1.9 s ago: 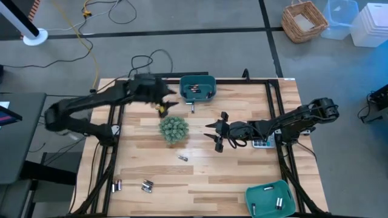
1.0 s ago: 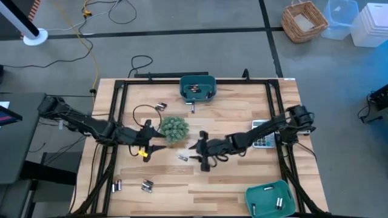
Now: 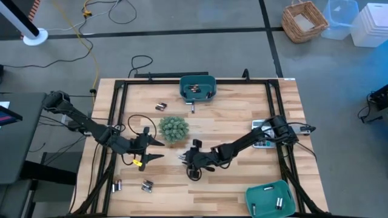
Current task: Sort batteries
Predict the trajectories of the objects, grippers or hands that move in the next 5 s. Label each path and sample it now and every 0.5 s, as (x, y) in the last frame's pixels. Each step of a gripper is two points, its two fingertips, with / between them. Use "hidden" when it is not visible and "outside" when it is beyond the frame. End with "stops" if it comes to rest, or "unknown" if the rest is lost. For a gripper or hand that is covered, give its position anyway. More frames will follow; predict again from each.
silver and black battery: (183, 158) (183, 158) (184, 158) (185, 158) (189, 158) (206, 156) (226, 159) (253, 181) (267, 195) (264, 200) (260, 205)
robot's right gripper: (182, 163)/(183, 155) (183, 161)/(184, 154) (184, 159)/(185, 158) (186, 160)/(186, 159) (187, 160)/(187, 158) (198, 153)/(198, 152) (227, 160)/(227, 158) (260, 184)/(258, 183) (274, 201)/(271, 199) (268, 200)/(262, 195) (259, 194)/(251, 186)

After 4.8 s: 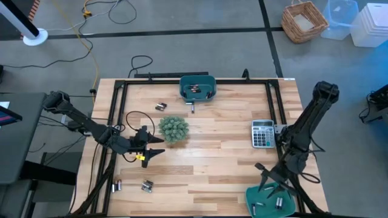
robot's left gripper: (165, 141)/(166, 150) (159, 160)/(159, 169) (140, 172)/(141, 181) (124, 176)/(126, 187) (119, 176)/(122, 189) (116, 175)/(118, 188) (118, 178)/(120, 192) stops
robot's right gripper: (267, 199)/(258, 192) (240, 174)/(235, 165) (229, 155)/(226, 146) (217, 159)/(215, 149) (214, 162)/(211, 153) stops

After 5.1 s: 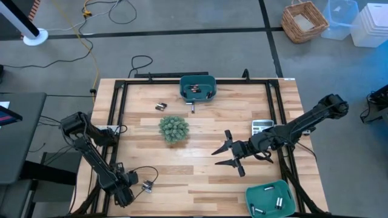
silver and black battery: hidden hidden hidden hidden hidden hidden hidden (185, 171) (204, 167) (231, 175) (250, 182)
robot's left gripper: (119, 178)/(120, 193) (118, 180)/(119, 192) (118, 181)/(119, 190) (122, 178)/(122, 187) (127, 172)/(128, 181) (134, 167)/(135, 176) (153, 161)/(154, 171) (183, 164)/(182, 174) (208, 161)/(206, 172) (235, 170)/(232, 180) (254, 178)/(251, 188)
robot's right gripper: (215, 164)/(212, 154) (216, 166)/(213, 157) (216, 167)/(213, 157) (216, 167)/(213, 157) (216, 166)/(213, 157) (216, 166)/(213, 157) (218, 168)/(214, 159) (229, 174)/(225, 164) (242, 172)/(239, 161) (254, 170)/(254, 159) (262, 173)/(261, 161)

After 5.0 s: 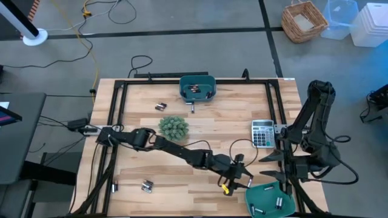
silver and black battery: (250, 182) (251, 192) (251, 197) (252, 196) (256, 197) (259, 194) stops
robot's left gripper: (254, 178)/(251, 188) (257, 187)/(253, 197) (256, 191)/(253, 201) (256, 190)/(252, 201) (257, 189)/(253, 201) (247, 190)/(243, 200) (231, 184)/(229, 191) (196, 160)/(196, 166) (167, 162)/(167, 167) (156, 155)/(157, 161) (149, 153)/(149, 158)
robot's right gripper: (262, 173)/(261, 161) (262, 173)/(261, 161) (262, 173)/(261, 161) (262, 173)/(261, 161) (262, 173)/(261, 161) (261, 173)/(260, 162) (261, 173)/(260, 161) (238, 152)/(239, 141) (206, 156)/(206, 146) (173, 176)/(172, 167) (155, 186)/(154, 177)

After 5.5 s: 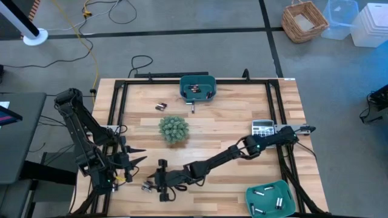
robot's left gripper: (147, 151)/(147, 156) (147, 151)/(148, 156) (147, 151)/(148, 156) (147, 151)/(148, 156) (147, 150)/(148, 156) (147, 150)/(148, 156) (146, 144)/(148, 149) stops
robot's right gripper: (147, 185)/(147, 177) (150, 186)/(150, 177) (153, 188)/(153, 177) (154, 187)/(154, 177) (154, 187)/(154, 177) (149, 190)/(149, 179) (139, 180)/(139, 169) (140, 185)/(139, 174) (148, 190)/(147, 179) (151, 186)/(150, 176) (154, 186)/(153, 176)

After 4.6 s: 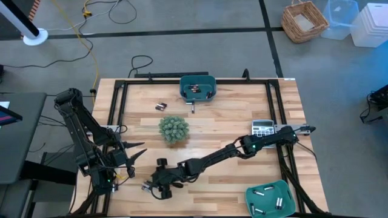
silver and black battery: (149, 182) (149, 182) hidden hidden hidden hidden (149, 182) (149, 181) (148, 178) (146, 178) (143, 175)
robot's right gripper: (152, 186)/(151, 176) (154, 187)/(153, 177) (137, 185)/(136, 173) (134, 185)/(133, 174) (140, 190)/(140, 179) (147, 187)/(146, 177) (149, 184)/(149, 174) (150, 180)/(150, 174) (150, 177)/(150, 174) (148, 176)/(148, 175) (146, 174)/(146, 174)

